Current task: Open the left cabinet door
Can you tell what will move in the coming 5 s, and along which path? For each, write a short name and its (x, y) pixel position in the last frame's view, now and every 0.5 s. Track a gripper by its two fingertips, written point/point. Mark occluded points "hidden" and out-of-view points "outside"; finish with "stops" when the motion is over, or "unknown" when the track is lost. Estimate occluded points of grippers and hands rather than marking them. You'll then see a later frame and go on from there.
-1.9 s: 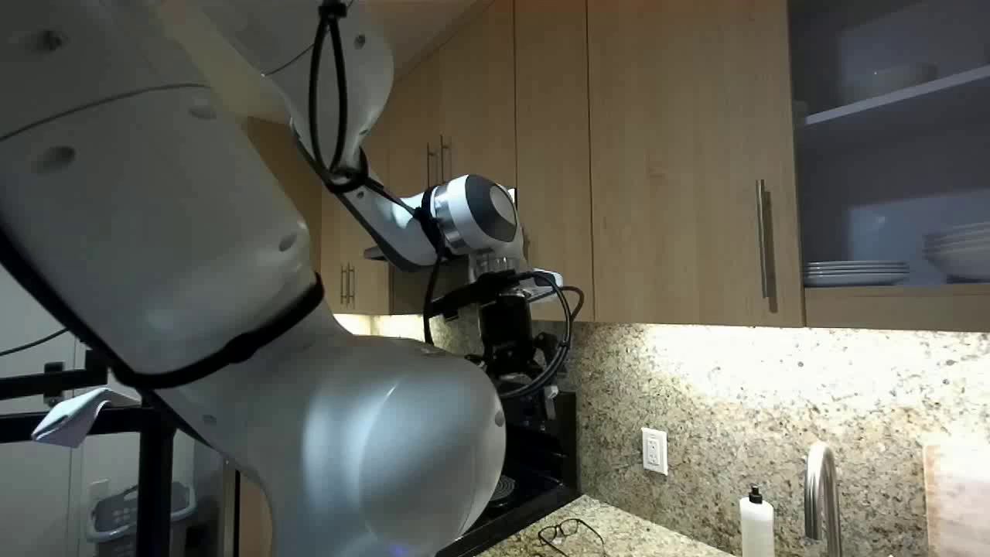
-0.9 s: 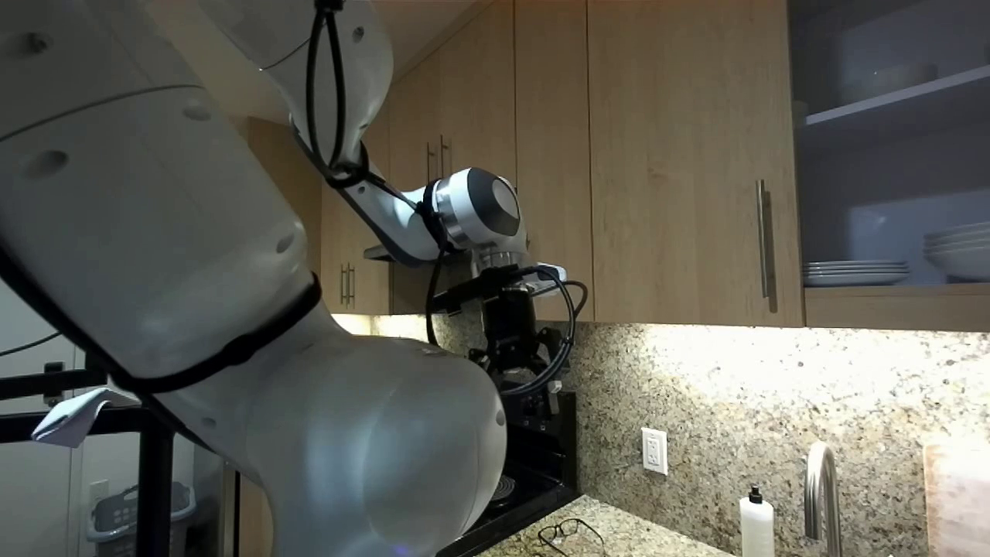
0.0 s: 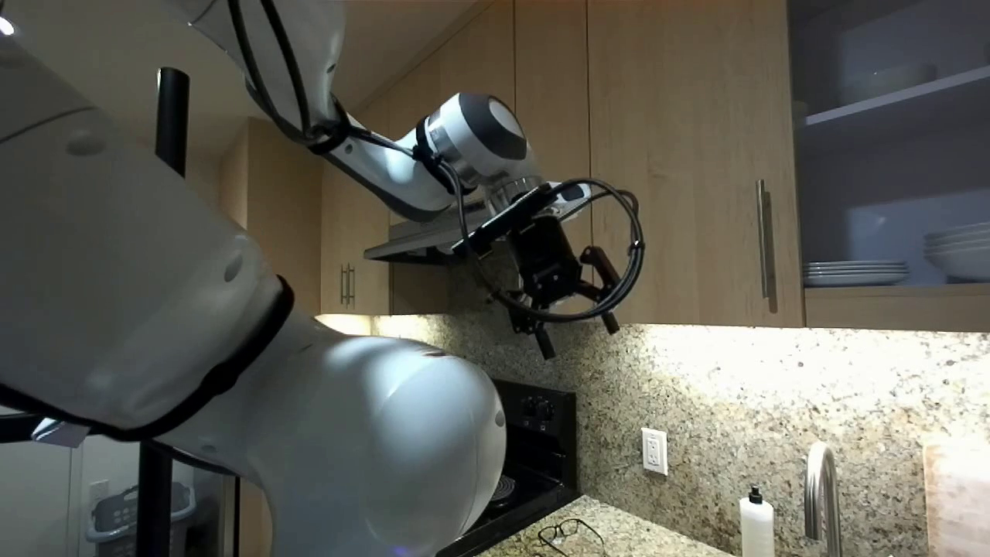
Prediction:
gripper: (613, 334)/(554, 358) (677, 271)/(612, 305) (716, 228)/(659, 266) (720, 226)/(665, 263) (716, 210)/(665, 249) (754, 193)/(711, 231) (749, 193)/(722, 224) (751, 201)/(721, 226) (755, 218)/(719, 237) (784, 238)/(741, 254) (780, 228)/(741, 244)

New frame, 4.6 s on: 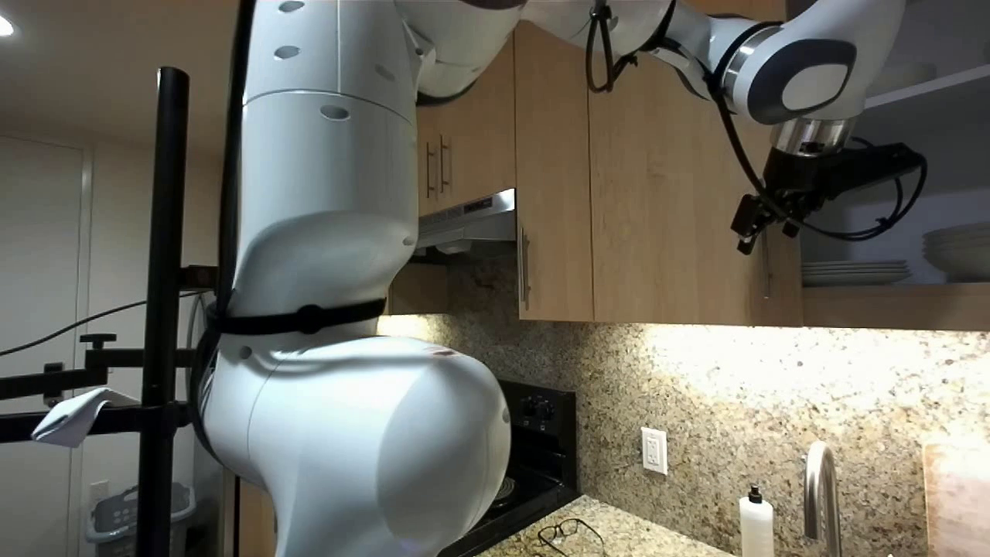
gripper: (787, 237)/(744, 252) (780, 229)/(741, 243) (777, 231)/(740, 243) (776, 232)/(738, 244) (774, 244)/(730, 254) (770, 250)/(723, 259) (760, 254)/(712, 263) (756, 255)/(708, 264) (750, 255)/(704, 267) (744, 254)/(699, 269) (735, 253)/(687, 269)

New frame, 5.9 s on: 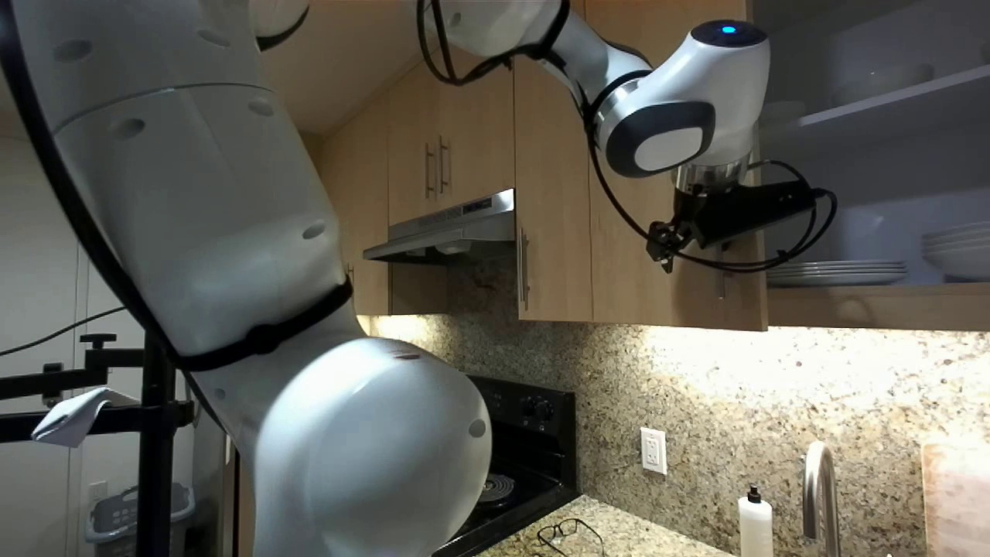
wooden cabinet door with metal handle: (676, 162) (668, 162) (661, 162) (654, 162) (647, 163) (638, 164) (626, 164) (618, 164) (613, 164) (608, 164) (603, 164)
gripper: (718, 252)/(667, 269) (705, 252)/(654, 270) (690, 252)/(638, 272) (679, 260)/(626, 280) (668, 262)/(616, 281) (653, 261)/(602, 279) (636, 261)/(587, 279) (620, 260)/(573, 278) (614, 261)/(568, 277) (602, 272)/(556, 285) (596, 271)/(551, 286)

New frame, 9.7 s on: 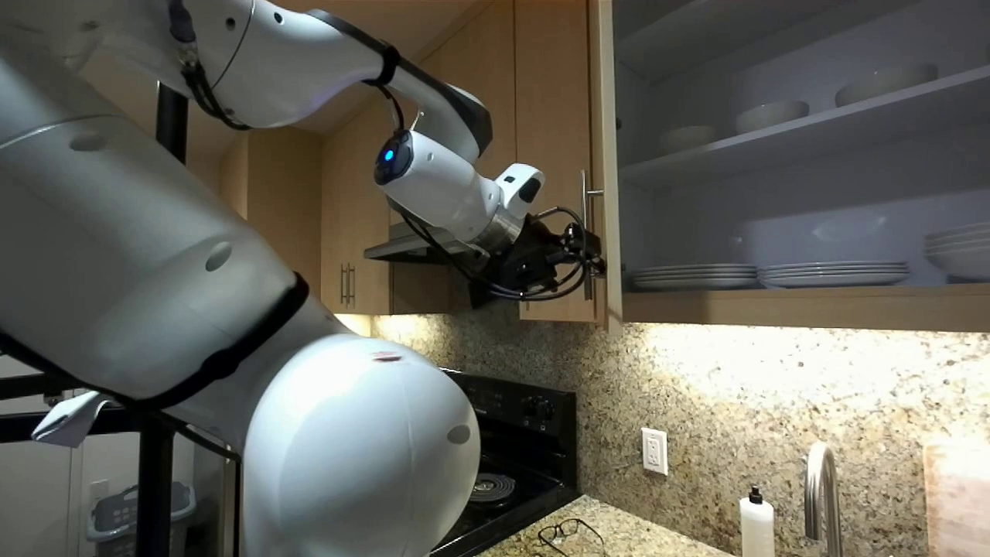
wooden cabinet door with metal handle: (605, 164) (623, 164) stops
gripper: (600, 267)/(557, 285) (666, 322)/(617, 342) (759, 411)/(693, 426) (843, 382)/(764, 404) (822, 198)/(751, 259) outside/(708, 81) outside/(691, 40) (741, 16)/(694, 90) (740, 35)/(693, 103) (750, 65)/(704, 124) (746, 75)/(699, 132)

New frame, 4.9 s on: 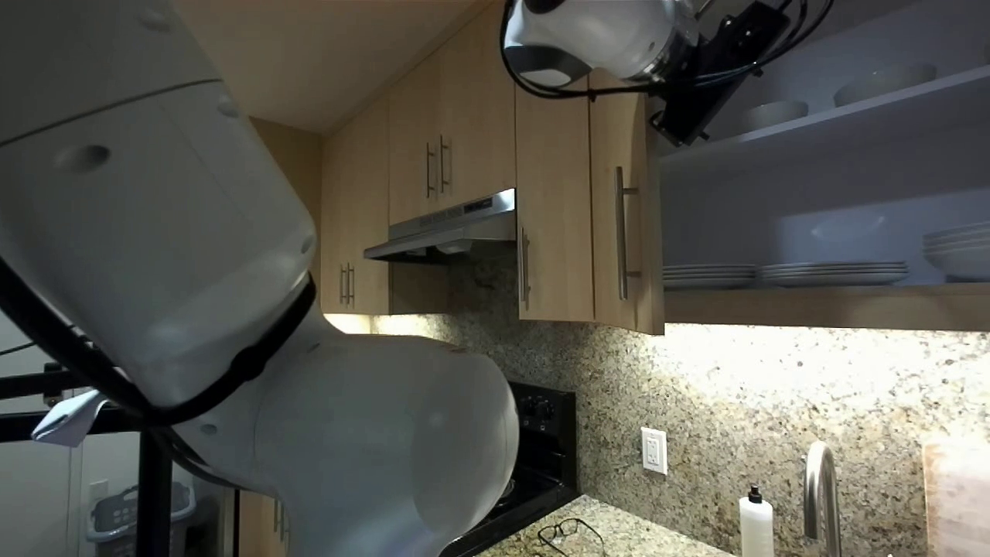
wooden cabinet door with metal handle: (625, 164) (610, 164) (588, 164) (576, 163) (565, 163) (553, 162) (546, 162) (539, 162) (540, 162) (548, 162) (557, 162)
gripper: (752, 75)/(704, 132) (711, 79)/(668, 136) (661, 91)/(624, 146) (615, 102)/(584, 154) (591, 108)/(564, 158) (576, 118)/(551, 167) (561, 131)/(540, 177) (553, 139)/(534, 183) (566, 147)/(546, 190) (629, 167)/(598, 209) (686, 226)/(642, 261)

